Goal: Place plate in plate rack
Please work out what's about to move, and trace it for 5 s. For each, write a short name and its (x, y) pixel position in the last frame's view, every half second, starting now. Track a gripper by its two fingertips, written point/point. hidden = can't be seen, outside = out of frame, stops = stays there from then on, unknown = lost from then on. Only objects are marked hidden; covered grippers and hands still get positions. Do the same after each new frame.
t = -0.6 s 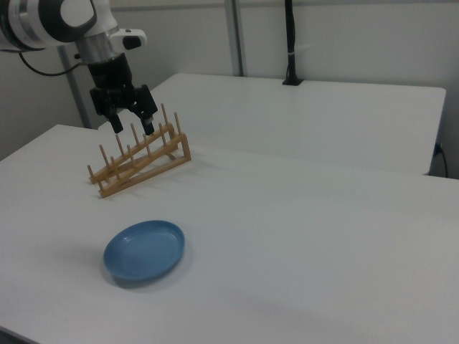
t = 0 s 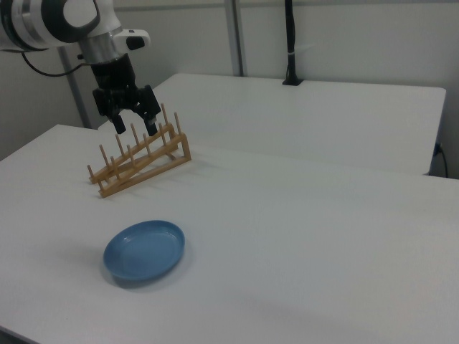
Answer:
blue plate: (144, 251) (144, 251) (144, 251) (144, 251) (145, 249) (156, 196) (132, 141) (119, 111) (117, 112) (116, 120) (116, 127)
gripper: (154, 136)/(124, 134) (180, 187)/(144, 189) (199, 233)/(173, 235) (195, 247)/(180, 248) (186, 246)/(185, 246) (193, 194)/(191, 195) (164, 136)/(163, 136) (136, 93)/(135, 94) (135, 101)/(134, 101) (129, 114)/(128, 115) (129, 116)/(128, 117)

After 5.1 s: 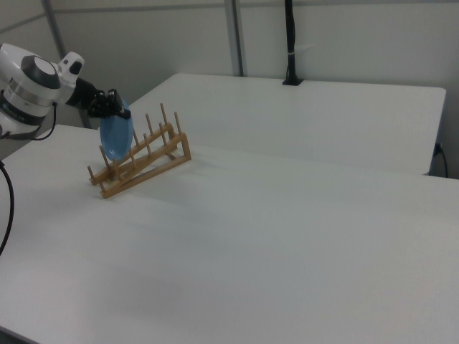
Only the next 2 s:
blue plate: (116, 128) (118, 137) (118, 143) stops
gripper: (129, 116)/(128, 117) (129, 111)/(123, 116) (129, 102)/(111, 114) (124, 108)/(102, 112) (149, 125)/(120, 123)

